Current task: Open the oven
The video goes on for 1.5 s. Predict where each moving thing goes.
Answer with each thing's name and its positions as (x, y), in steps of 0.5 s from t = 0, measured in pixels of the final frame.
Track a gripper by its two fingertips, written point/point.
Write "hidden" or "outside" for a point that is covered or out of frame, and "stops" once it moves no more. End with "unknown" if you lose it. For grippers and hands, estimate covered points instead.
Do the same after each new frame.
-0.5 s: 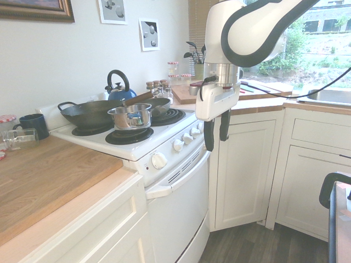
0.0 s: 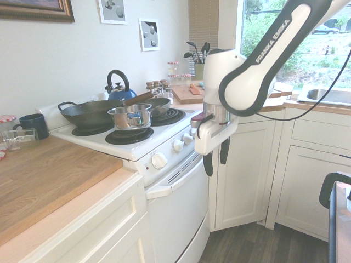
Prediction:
robot gripper: (210, 176)/(223, 164) (190, 179)/(203, 168) (180, 176)/(193, 165) (182, 185)/(195, 173)

